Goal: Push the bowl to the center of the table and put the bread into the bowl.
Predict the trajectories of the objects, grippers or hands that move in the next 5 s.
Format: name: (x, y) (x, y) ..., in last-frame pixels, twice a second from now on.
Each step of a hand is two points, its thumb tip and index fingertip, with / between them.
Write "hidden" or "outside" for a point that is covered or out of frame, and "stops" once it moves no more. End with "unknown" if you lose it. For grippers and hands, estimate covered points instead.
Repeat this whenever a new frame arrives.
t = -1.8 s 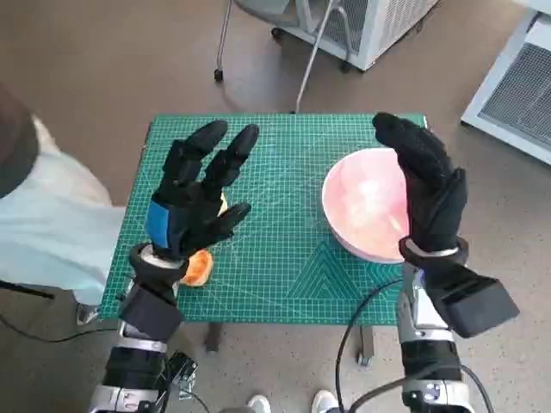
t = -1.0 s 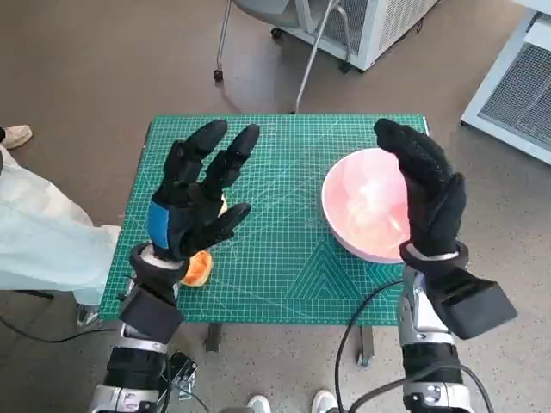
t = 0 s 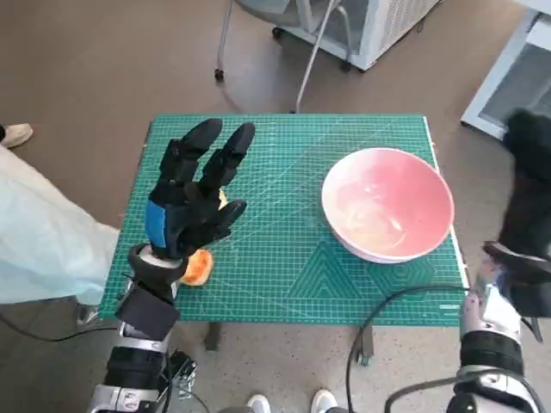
pink bowl: (387, 205) (387, 205) (385, 205) (383, 205) (359, 202) (332, 200) (312, 203) (300, 205) stops
left robot hand: (244, 204)/(220, 123) (245, 205)/(222, 125) (237, 204)/(212, 124) (228, 203)/(201, 122) (216, 206)/(188, 131) (203, 208)/(170, 138) (195, 212)/(158, 141) (187, 215)/(147, 145) (178, 217)/(138, 147) (168, 229)/(146, 155) (163, 256)/(173, 180)
right robot hand: (549, 163)/(515, 114) (549, 183)/(531, 140) (530, 173)/(501, 145) (509, 163)/(472, 149) (482, 155)/(443, 144) (448, 140)/(411, 133) (422, 136)/(385, 132) (409, 130)/(372, 127) (421, 111)/(380, 103) (432, 105)/(374, 83) (430, 133)/(351, 102)

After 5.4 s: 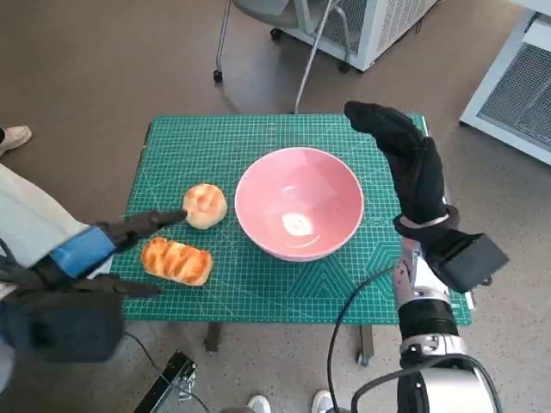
long ridged bread: (176, 262) (176, 262) (176, 262) (176, 260) (176, 262) (176, 261) (176, 252) (175, 241) (175, 230) (193, 194) (241, 170)
left robot hand: (160, 291)/(185, 214) (163, 288)/(192, 222) (166, 285)/(198, 229) (170, 282)/(204, 236) (171, 277)/(202, 247) (166, 267)/(197, 245) (164, 258)/(193, 234) (164, 250)/(191, 223) (164, 243)/(189, 212) (184, 209)/(210, 178) (231, 186)/(259, 157)
right robot hand: (430, 139)/(348, 106) (428, 139)/(347, 107) (427, 139)/(346, 108) (429, 139)/(348, 108) (432, 141)/(351, 109) (433, 144)/(352, 112) (433, 147)/(352, 114) (434, 149)/(353, 116) (436, 151)/(354, 118) (436, 154)/(355, 121) (441, 156)/(360, 122)

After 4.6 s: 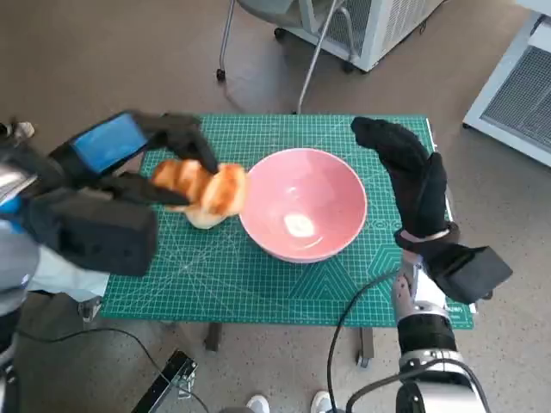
long ridged bread: (198, 187) (252, 166) (279, 180) (293, 202) (302, 200) (302, 207) (299, 219) (298, 226) stops
left robot hand: (189, 202)/(215, 170) (242, 182)/(270, 154) (264, 186)/(295, 171) (266, 189)/(312, 163) (261, 187)/(306, 128) (230, 183)/(269, 120) (193, 179)/(226, 120) (172, 185)/(199, 133) (179, 203)/(203, 157) (192, 215)/(215, 172) (202, 225)/(230, 185)
right robot hand: (437, 155)/(355, 122) (443, 156)/(361, 122) (447, 159)/(365, 124) (452, 163)/(369, 127) (459, 166)/(376, 127) (455, 163)/(373, 127) (448, 160)/(366, 126) (443, 158)/(362, 127) (444, 161)/(363, 131) (449, 166)/(367, 135) (452, 169)/(370, 137)

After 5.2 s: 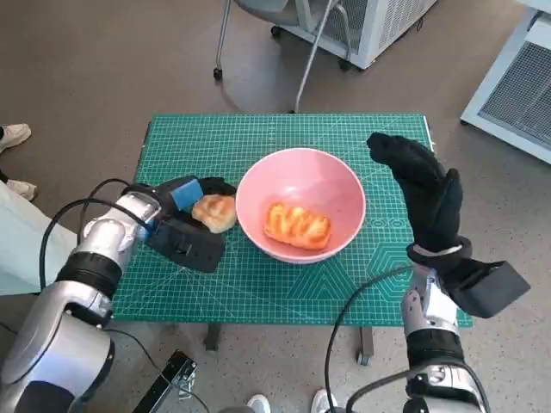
round bread bun: (214, 212) (208, 213) (185, 169) (187, 125) (237, 150) (279, 176) (288, 198) (298, 202) (301, 199) (304, 197) (305, 195)
left robot hand: (206, 229)/(236, 191) (203, 226)/(228, 196) (175, 186)/(205, 149) (180, 149)/(207, 101) (226, 171)/(261, 133) (265, 195)/(306, 164) (273, 216)/(313, 180) (271, 213)/(309, 165) (251, 194)/(276, 137) (231, 175)/(244, 109) (217, 171)/(213, 97)
right robot hand: (453, 170)/(371, 138) (455, 171)/(373, 138) (455, 170)/(373, 138) (454, 170)/(372, 137) (453, 168)/(371, 136) (454, 168)/(371, 136) (457, 171)/(375, 137) (462, 170)/(380, 132) (463, 161)/(379, 118) (464, 152)/(378, 105) (461, 143)/(379, 90)

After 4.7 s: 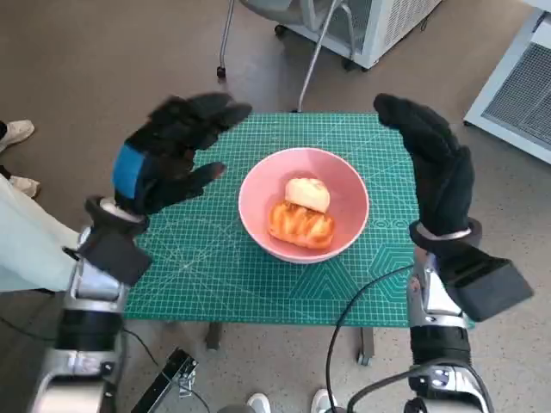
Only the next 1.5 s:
left robot hand: (223, 168)/(231, 98) (214, 174)/(201, 96) (215, 173)/(193, 90) (218, 172)/(191, 85)
right robot hand: (464, 149)/(378, 99) (459, 140)/(379, 85) stops

